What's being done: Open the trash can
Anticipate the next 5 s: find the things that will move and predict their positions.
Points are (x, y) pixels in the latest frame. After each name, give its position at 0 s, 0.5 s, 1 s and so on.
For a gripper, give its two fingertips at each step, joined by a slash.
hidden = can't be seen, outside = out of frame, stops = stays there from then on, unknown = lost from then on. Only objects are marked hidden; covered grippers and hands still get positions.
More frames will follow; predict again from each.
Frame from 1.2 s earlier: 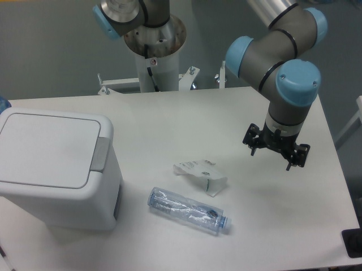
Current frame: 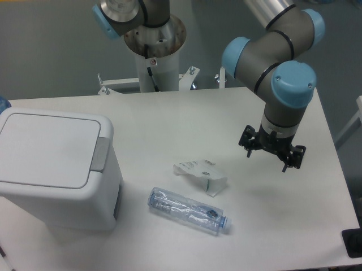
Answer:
white trash can lid: (48, 150) (48, 150) (48, 150) (48, 150) (48, 150) (48, 150) (48, 150) (37, 142) (8, 122) (7, 130) (7, 133)
gripper: (283, 169)/(250, 155) (275, 175)/(240, 167) (266, 180)/(230, 175) (249, 176)/(212, 173) (219, 175)/(178, 171) (184, 171)/(141, 166) (156, 156)/(113, 148) (149, 167)/(107, 158) (148, 168)/(106, 159) (153, 169)/(110, 160) (225, 181)/(184, 175)

